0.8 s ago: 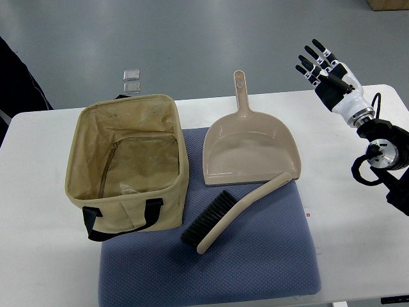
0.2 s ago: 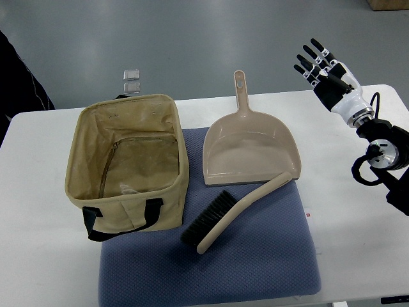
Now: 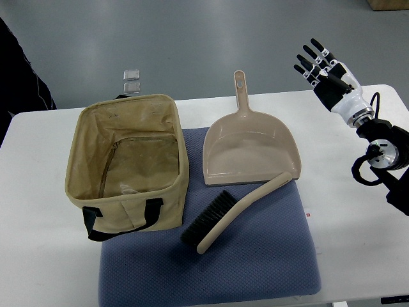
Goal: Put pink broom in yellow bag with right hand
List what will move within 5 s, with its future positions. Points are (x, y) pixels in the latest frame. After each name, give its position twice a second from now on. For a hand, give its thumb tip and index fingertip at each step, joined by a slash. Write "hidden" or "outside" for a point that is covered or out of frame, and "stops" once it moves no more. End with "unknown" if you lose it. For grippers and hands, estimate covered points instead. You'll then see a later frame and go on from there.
pink hand broom with black bristles: (231, 212) (231, 212) (231, 212) (231, 212) (231, 212) (231, 212) (231, 212) (231, 212) (231, 212) (228, 211) (237, 155)
white and black robot hand: (319, 77)/(312, 40) (321, 74)/(314, 36) (321, 75)/(314, 37) (317, 75)/(305, 39) (300, 70)/(291, 31) (256, 143)/(231, 95) (266, 180)/(233, 143) (274, 208)/(236, 183) (271, 204)/(247, 193) (267, 191)/(251, 183) (273, 130)/(261, 124)

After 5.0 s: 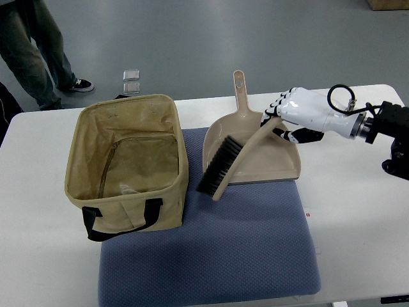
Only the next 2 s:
pink hand broom with black bristles: (237, 155) (196, 119) (154, 82) (142, 140) (147, 140)
white and black robot hand: (273, 130)/(261, 124) (237, 85)/(222, 78) (200, 40)/(184, 33) (164, 84)/(134, 67) (201, 76)/(168, 36)

